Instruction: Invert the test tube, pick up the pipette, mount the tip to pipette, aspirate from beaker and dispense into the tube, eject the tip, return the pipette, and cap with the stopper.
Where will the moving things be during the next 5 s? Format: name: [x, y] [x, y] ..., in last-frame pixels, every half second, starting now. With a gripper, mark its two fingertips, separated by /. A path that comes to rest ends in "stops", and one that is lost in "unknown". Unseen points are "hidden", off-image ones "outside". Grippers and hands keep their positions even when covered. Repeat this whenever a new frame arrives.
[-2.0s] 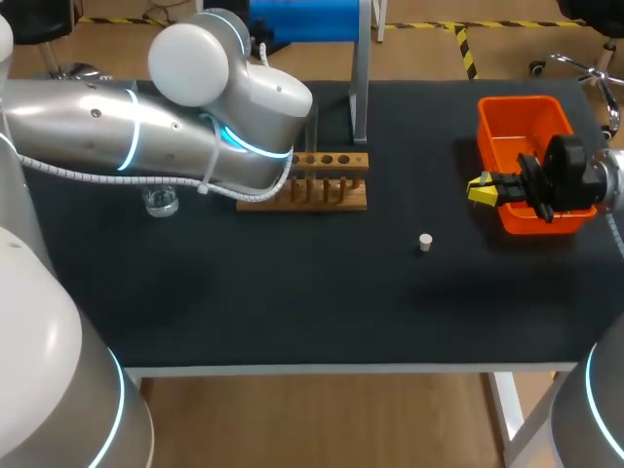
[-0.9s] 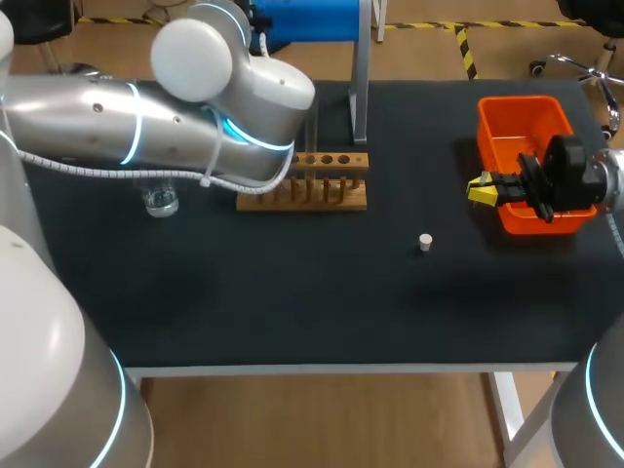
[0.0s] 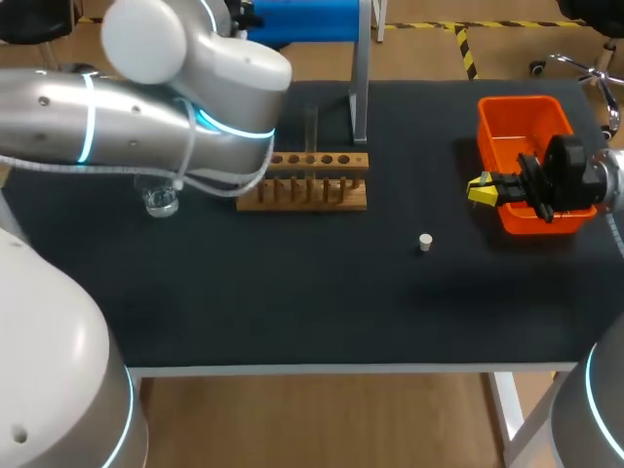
white and blue pipette: hidden [230, 35] [221, 29] [242, 21] [271, 26] [277, 31] [285, 39] [299, 53] [303, 67] [301, 72] [300, 72]
robot's left gripper: [233, 3]/[246, 6] outside/[237, 2] [220, 4]/[231, 9] outside outside [285, 0]/[288, 7] [288, 0]/[290, 8] [309, 21]/[312, 30] [311, 42]/[316, 52] stops

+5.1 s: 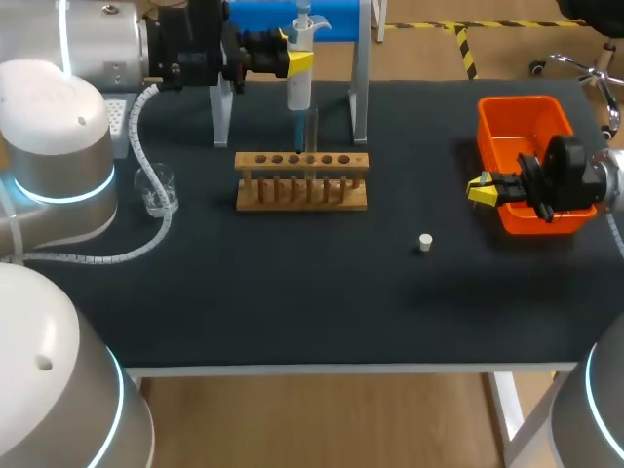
translucent blue pipette tip: [481, 188] [446, 186] [393, 183] [360, 185] [336, 180] [323, 177] [313, 176] [305, 176] [299, 178] [294, 179] [289, 177]
robot's left gripper: [308, 44]/[312, 55] [308, 44]/[312, 55] [308, 44]/[312, 55] [308, 44]/[312, 55] [308, 44]/[312, 55] [308, 44]/[312, 55] [308, 44]/[312, 55] [304, 46]/[308, 56] [298, 52]/[302, 63] stops
robot's right gripper: [466, 192]/[465, 190] [430, 191]/[429, 189] [377, 188]/[376, 186] [343, 189]/[342, 187] [319, 183]/[319, 180] [303, 182]/[302, 179] [296, 178]/[296, 175] [291, 179]/[290, 177] [286, 183]/[285, 180] [279, 183]/[279, 181] [273, 179]/[273, 176]

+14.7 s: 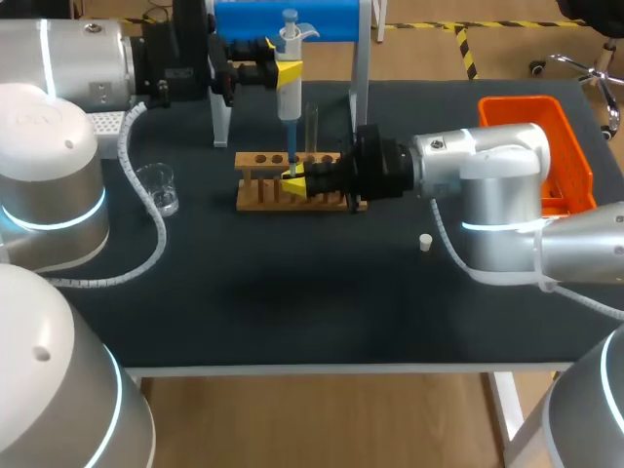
white and blue pipette: [291, 82] [290, 86] [290, 86] [290, 85] [290, 83] [290, 80] [290, 86] [290, 86] [290, 86] [290, 86] [270, 81]
translucent blue pipette tip: [293, 180] [293, 181] [292, 182] [292, 181] [293, 179] [294, 175] [292, 179] [292, 179] [292, 179] [292, 179] [273, 174]
robot's right gripper: [278, 184]/[278, 181] [278, 184]/[278, 181] [277, 185]/[277, 182] [276, 184]/[276, 182] [276, 181]/[276, 178] [279, 176]/[279, 174] [277, 186]/[276, 171] [291, 206]/[289, 168] [297, 207]/[294, 169] stops

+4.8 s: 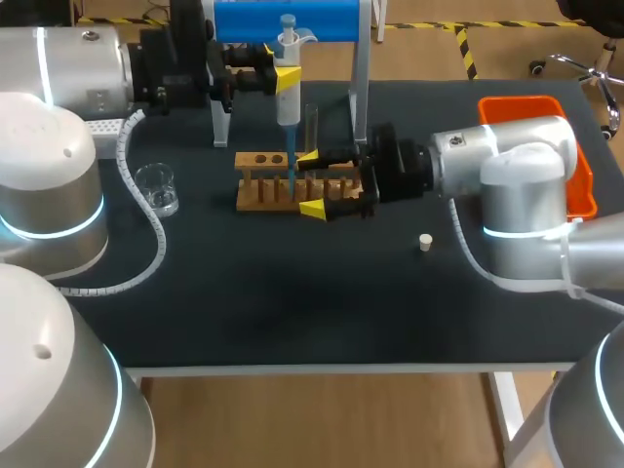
white and blue pipette: [290, 86] [239, 75] [189, 64] [157, 73] [125, 82] stops
translucent blue pipette tip: [292, 179] [245, 166] [198, 153] [173, 157] [148, 161] stops
robot's left gripper: [294, 58]/[300, 69] [277, 52]/[282, 64] [196, 38]/[200, 50] [131, 51]/[134, 63] [127, 56]/[129, 67] stops
robot's right gripper: [296, 207]/[293, 168] [296, 207]/[293, 168] [296, 207]/[293, 168] [297, 207]/[293, 168] [297, 207]/[293, 168] [297, 207]/[293, 168] [286, 204]/[284, 164] [248, 223]/[255, 180] [218, 234]/[234, 193] [205, 231]/[226, 191] [201, 231]/[225, 192]

